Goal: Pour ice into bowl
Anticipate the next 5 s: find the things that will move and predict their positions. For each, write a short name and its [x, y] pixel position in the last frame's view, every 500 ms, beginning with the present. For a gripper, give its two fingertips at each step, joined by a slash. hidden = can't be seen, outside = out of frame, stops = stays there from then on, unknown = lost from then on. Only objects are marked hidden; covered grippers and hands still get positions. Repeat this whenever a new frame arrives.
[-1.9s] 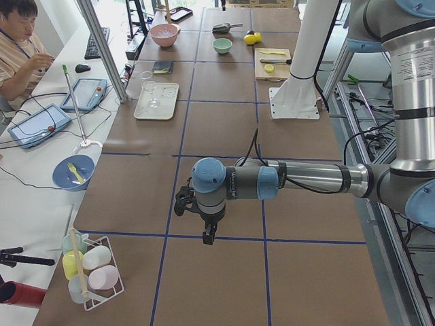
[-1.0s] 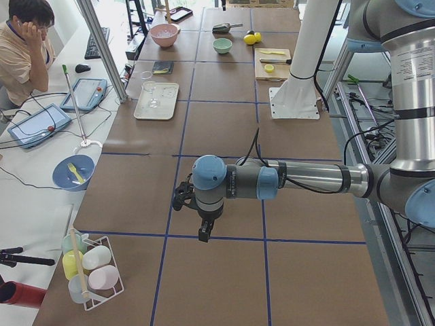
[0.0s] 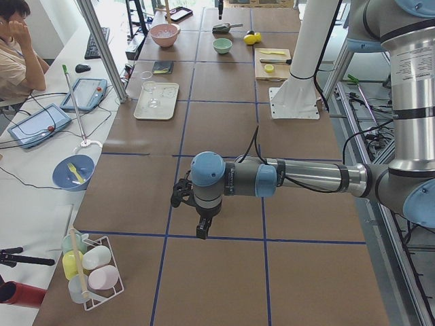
green bowl: [222, 46] [222, 46] [222, 46] [222, 46] [223, 46] [219, 56] [219, 73] [220, 93] [220, 100] [221, 105] [221, 109]
robot's left gripper: [205, 234]/[213, 211] [205, 235]/[214, 211] [205, 236]/[214, 212] [205, 235]/[213, 211] [205, 234]/[213, 211] [202, 231]/[211, 208] [199, 229]/[210, 206] [199, 228]/[210, 205] [199, 226]/[210, 204] stops
robot's right gripper: [221, 22]/[221, 17] [224, 35]/[225, 31] [227, 45]/[227, 40] [225, 48]/[225, 44] [225, 46]/[226, 45] [221, 52]/[221, 51] [226, 78]/[227, 78] [227, 93]/[227, 93] [227, 102]/[227, 102] [227, 106]/[227, 106] [225, 107]/[228, 105]

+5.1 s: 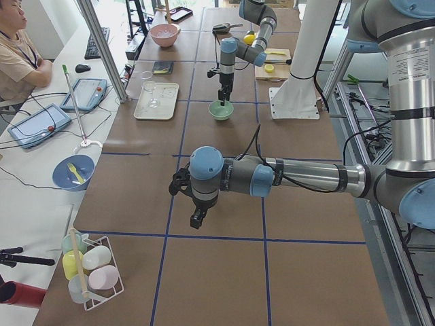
robot's left gripper: [199, 224]/[210, 202] [196, 212]/[209, 193] [203, 184]/[211, 165] [213, 184]/[219, 166] [216, 192]/[220, 174] [225, 201]/[226, 182] [222, 204]/[222, 186] [221, 201]/[222, 183] [219, 200]/[221, 184] [216, 200]/[217, 183] [209, 199]/[209, 183]
robot's right gripper: [224, 106]/[228, 103] [216, 84]/[223, 80] [219, 74]/[225, 70] [219, 73]/[225, 69] [221, 71]/[226, 67] stops

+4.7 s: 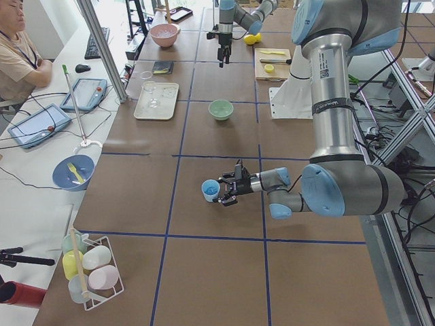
light blue cup: [211, 191] [210, 191] [209, 190] [207, 181] [207, 147] [209, 129] [214, 121] [218, 113] [220, 110] [222, 107] [223, 107]
robot's left gripper: [213, 200]/[214, 183] [207, 200]/[207, 183] [205, 202]/[205, 185] [202, 196]/[203, 184] [201, 158]/[204, 149] [201, 124]/[207, 122] [206, 111]/[213, 115] [212, 109]/[218, 116] [214, 105]/[220, 114] stops

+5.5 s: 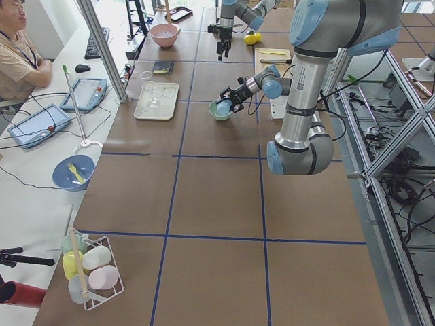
light blue cup: [224, 108] [222, 111] [219, 115] [213, 129] [209, 160] [209, 177] [210, 183] [211, 186] stops
robot's left gripper: [217, 105]/[224, 113] [218, 118]/[223, 118] [215, 122]/[216, 118] [210, 137]/[209, 130] [206, 168]/[205, 158] [204, 188]/[203, 177] [205, 195]/[204, 184] [207, 196]/[206, 185] [210, 198]/[208, 182] [210, 198]/[209, 181] [210, 185]/[210, 168]

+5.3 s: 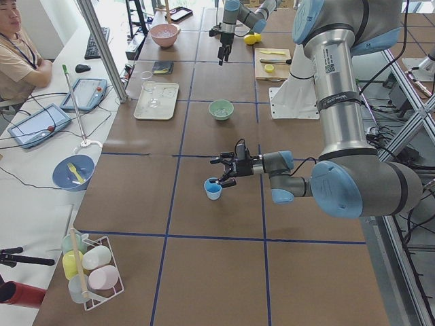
green bowl: [221, 110] [221, 110] [221, 110] [221, 110] [221, 110] [221, 110] [221, 110] [221, 100] [221, 89] [221, 78] [221, 60]
robot's left gripper: [210, 181]/[210, 163] [203, 181]/[207, 164] [182, 183]/[191, 169] [159, 196]/[173, 184] [167, 214]/[181, 197] [180, 225]/[192, 206] [179, 225]/[190, 205] stops
robot's right gripper: [222, 67]/[227, 64] [225, 70]/[229, 66] [229, 74]/[233, 70] [230, 77]/[234, 73] [227, 85]/[231, 81] [222, 97]/[226, 92] [223, 107]/[226, 100] [225, 109]/[227, 104] [226, 106]/[227, 105] [225, 80]/[225, 79] [224, 56]/[224, 56]

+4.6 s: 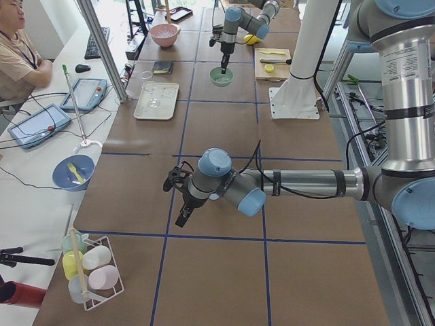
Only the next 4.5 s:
green bowl: [221, 77] [221, 58] [223, 51] stops
robot's left gripper: [179, 223]/[190, 204] [179, 221]/[190, 202] [182, 223]/[193, 203] [183, 220]/[194, 200] [183, 219]/[194, 199] [182, 220]/[193, 201] [177, 228]/[190, 208] [197, 231]/[205, 208] [199, 218]/[206, 195] [199, 223]/[205, 200]
robot's right gripper: [224, 76]/[225, 76] [224, 55]/[224, 54] [226, 48]/[227, 48] [228, 49]/[228, 49] [227, 48]/[228, 46] [220, 32]/[222, 29] [218, 12]/[216, 7] [219, 9]/[218, 4] [220, 11]/[219, 7] [219, 13]/[217, 8]

